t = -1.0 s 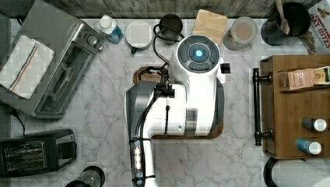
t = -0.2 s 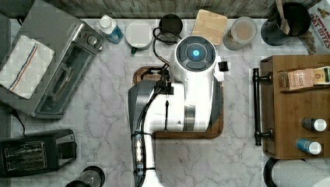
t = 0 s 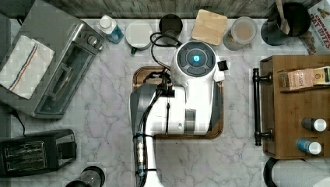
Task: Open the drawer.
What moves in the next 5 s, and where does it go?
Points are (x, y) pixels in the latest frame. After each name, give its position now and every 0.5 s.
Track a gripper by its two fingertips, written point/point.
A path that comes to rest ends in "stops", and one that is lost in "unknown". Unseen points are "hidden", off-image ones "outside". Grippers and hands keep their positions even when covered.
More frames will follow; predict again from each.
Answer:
gripper: (195, 94)/(172, 80) (213, 95)/(189, 89) (245, 97)/(221, 92) (269, 101)/(244, 96) (269, 100)/(245, 99) (270, 101)/(246, 99) (270, 104)/(247, 100) (267, 107)/(246, 103) (265, 107)/(244, 102) (259, 100)/(236, 97) (256, 98)/(233, 96)

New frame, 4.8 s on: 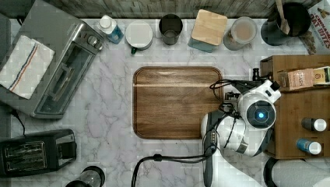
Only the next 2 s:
gripper: (257, 97)/(234, 95) (250, 106)/(229, 101) (222, 107)/(201, 104) (197, 105)/(176, 103) (194, 104)/(173, 102)

